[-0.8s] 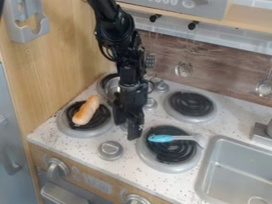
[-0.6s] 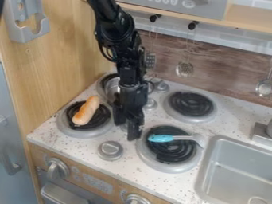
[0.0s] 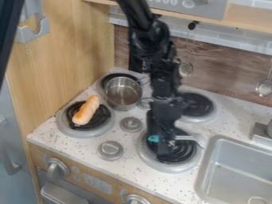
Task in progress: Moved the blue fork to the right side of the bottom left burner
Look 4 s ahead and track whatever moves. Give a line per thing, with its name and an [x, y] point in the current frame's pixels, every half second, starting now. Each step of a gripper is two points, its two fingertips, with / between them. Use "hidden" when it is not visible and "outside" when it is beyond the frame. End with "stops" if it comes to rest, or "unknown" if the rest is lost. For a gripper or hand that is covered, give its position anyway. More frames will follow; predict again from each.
fork with blue handle: [176, 139] [176, 139] [176, 139] [176, 139] [177, 140] [157, 130] [139, 132] [121, 133] [103, 135]
black robot gripper: [152, 137]/[164, 155] [166, 137]/[176, 155] [163, 135]/[174, 153] [164, 135]/[174, 152] [169, 142]/[173, 148] [152, 134]/[157, 140] [130, 134]/[139, 141] [109, 133]/[121, 142] [88, 133]/[103, 143]

